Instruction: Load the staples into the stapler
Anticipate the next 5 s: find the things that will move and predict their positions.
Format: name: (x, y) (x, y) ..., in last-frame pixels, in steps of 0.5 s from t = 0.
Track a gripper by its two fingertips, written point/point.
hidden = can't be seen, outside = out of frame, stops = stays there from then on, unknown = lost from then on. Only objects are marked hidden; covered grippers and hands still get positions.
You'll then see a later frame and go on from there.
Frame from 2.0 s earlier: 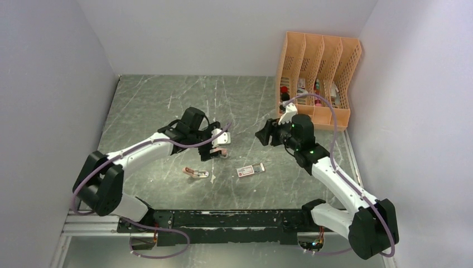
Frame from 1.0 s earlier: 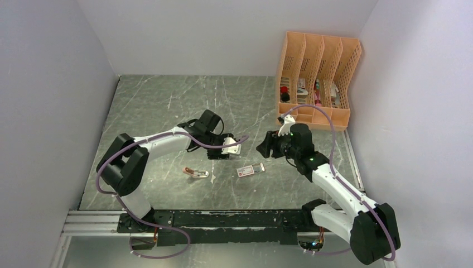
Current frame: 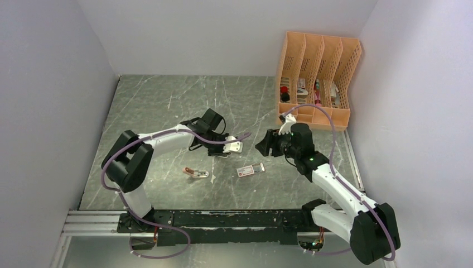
small pink stapler: (221, 153) (218, 140) (213, 138) (209, 138) (208, 136) (208, 134) (208, 134) (207, 137) (207, 137) (206, 136) (201, 131)
robot's left gripper: (227, 151)/(226, 156) (226, 133)/(227, 138) (214, 133)/(217, 138) (210, 133)/(213, 138) (210, 133)/(213, 138) (210, 129)/(214, 134) (210, 129)/(213, 134) (210, 132)/(213, 137) (211, 133)/(214, 138) (210, 133)/(213, 138) (207, 123)/(210, 128)
robot's right gripper: (256, 146)/(267, 144) (244, 126)/(252, 126) (215, 122)/(224, 119) (216, 130)/(225, 127) (217, 133)/(225, 130) (218, 136)/(226, 133) (222, 133)/(232, 130) (217, 131)/(221, 128) (216, 134)/(218, 132) (216, 132)/(216, 132) (212, 125)/(212, 125)

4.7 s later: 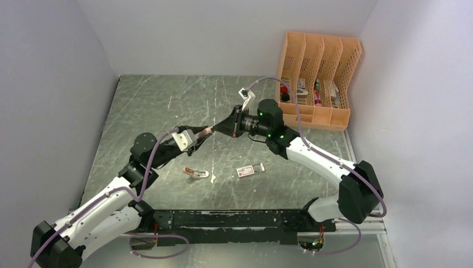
small pink stapler: (203, 133) (199, 129) (194, 125) (197, 131) (203, 142) (205, 147) (205, 147) (214, 146) (218, 154) (220, 169) (222, 172)
robot's left gripper: (209, 127)/(212, 133) (206, 120)/(209, 126) (199, 108)/(203, 114) (208, 124)/(211, 131) (215, 141)/(216, 148) (216, 143)/(216, 151) (215, 142)/(216, 150) (208, 125)/(214, 156) (173, 102)/(195, 122) (156, 107)/(181, 115) (157, 108)/(181, 116)
robot's right gripper: (214, 128)/(214, 128) (210, 127)/(210, 127) (213, 139)/(213, 139) (227, 131)/(233, 119) (221, 147)/(222, 132) (213, 153)/(213, 143) (212, 149)/(212, 144) (216, 146)/(216, 142) (219, 163)/(220, 159) (223, 176)/(223, 173) (226, 172)/(227, 169)

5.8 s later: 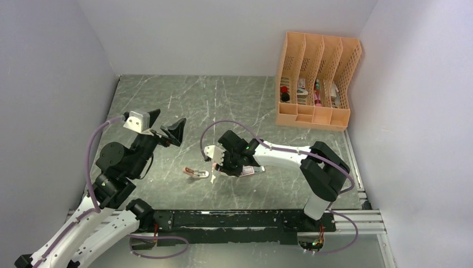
white and red staple box: (251, 170) (251, 170) (251, 170) (250, 171) (250, 172) (249, 174) (249, 173) (249, 173) (257, 168) (265, 164) (265, 164)
robot's left gripper: (161, 109)/(185, 117) (164, 110)/(187, 118) (168, 110)/(192, 117) (168, 110)/(191, 117) (168, 110)/(191, 117) (168, 110)/(192, 117) (169, 111)/(193, 117) (170, 111)/(193, 117) (170, 110)/(193, 117) (172, 111)/(195, 118) (183, 115)/(204, 120)
robot's right gripper: (228, 175)/(229, 170) (224, 168)/(227, 159) (234, 158)/(245, 149) (233, 167)/(249, 154) (235, 177)/(248, 161) (236, 179)/(247, 161) (237, 178)/(248, 160) (238, 175)/(250, 157) (247, 166)/(260, 151) (244, 148)/(261, 137) (256, 131)/(277, 131)

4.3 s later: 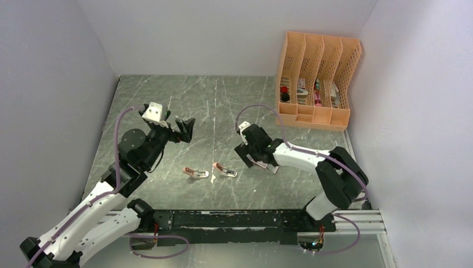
robot's left gripper: (170, 111)/(194, 117) (180, 114)/(202, 119) (187, 117)/(208, 122) (188, 117)/(209, 123) (187, 117)/(208, 122) stops
robot's right gripper: (249, 159)/(264, 146) (253, 128)/(274, 125) (265, 153)/(279, 157) (275, 163)/(277, 164) (274, 159)/(276, 159) (272, 163)/(275, 164) (271, 166)/(274, 167) stops

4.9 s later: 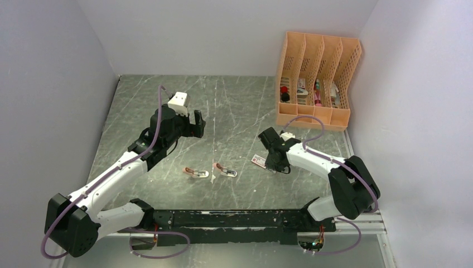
white and red staple box: (265, 164) (265, 164) (265, 164) (265, 164) (265, 164) (265, 164) (265, 164) (265, 164) (262, 162) (258, 157) (256, 155)
robot's right gripper: (270, 167)/(274, 168) (270, 167)/(274, 168) (271, 167)/(273, 168) (272, 166)/(274, 167) (270, 163)/(274, 165) (269, 162)/(275, 162) (269, 161)/(274, 162) (269, 166)/(283, 171) (262, 165)/(276, 170) (249, 163)/(264, 167) (257, 154)/(270, 155)

